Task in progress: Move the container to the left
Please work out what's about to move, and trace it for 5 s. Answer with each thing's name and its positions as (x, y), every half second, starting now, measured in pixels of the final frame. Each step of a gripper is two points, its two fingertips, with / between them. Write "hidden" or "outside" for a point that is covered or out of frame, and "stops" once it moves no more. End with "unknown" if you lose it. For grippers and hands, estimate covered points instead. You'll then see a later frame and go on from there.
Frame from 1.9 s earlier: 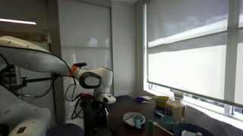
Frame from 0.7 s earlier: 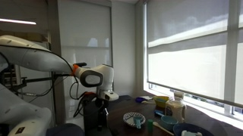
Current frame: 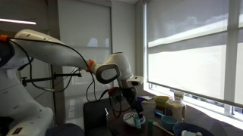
gripper: (141, 117)/(134, 110) (143, 115)/(135, 108) (170, 93)/(159, 90) (177, 74)/(166, 72) (177, 75)/(166, 73) (166, 81)/(154, 79) (170, 95)/(156, 94) (171, 96)/(157, 96) (175, 95)/(160, 96) (172, 90)/(159, 91) (172, 97)/(159, 96)

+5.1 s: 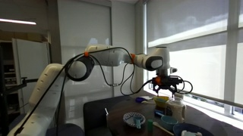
clear plastic container of rice: (176, 110) (176, 110) (176, 110) (174, 110) (173, 110) (173, 111) (173, 112) (176, 113) (181, 108) (178, 95) (163, 84)
gripper: (172, 97)/(159, 96) (174, 97)/(160, 96) (172, 98)/(159, 98) (170, 101)/(157, 100) (170, 102)/(157, 102) (167, 105)/(160, 105) (164, 106)/(163, 106) (167, 107)/(166, 107) (172, 102)/(171, 102) (171, 90)/(170, 90) (157, 79)/(156, 79)

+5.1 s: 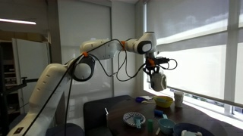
clear plastic container of rice: (158, 80) (153, 83) (148, 88) (140, 87) (133, 86) (125, 91) (125, 95) (127, 99) (128, 100) (130, 99) (131, 97)
gripper: (152, 78)/(152, 78) (148, 80)/(147, 80) (143, 85)/(142, 85) (135, 83)/(134, 83) (128, 82)/(127, 82) (120, 86)/(119, 86) (122, 91)/(121, 90) (124, 93)/(123, 93) (125, 95)/(124, 95) (127, 94)/(126, 94) (128, 92)/(127, 92)

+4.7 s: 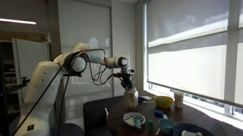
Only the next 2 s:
gripper: (128, 93)/(127, 92) (128, 92)/(127, 92) (128, 93)/(128, 93) (130, 91)/(127, 91) (133, 86)/(126, 85)

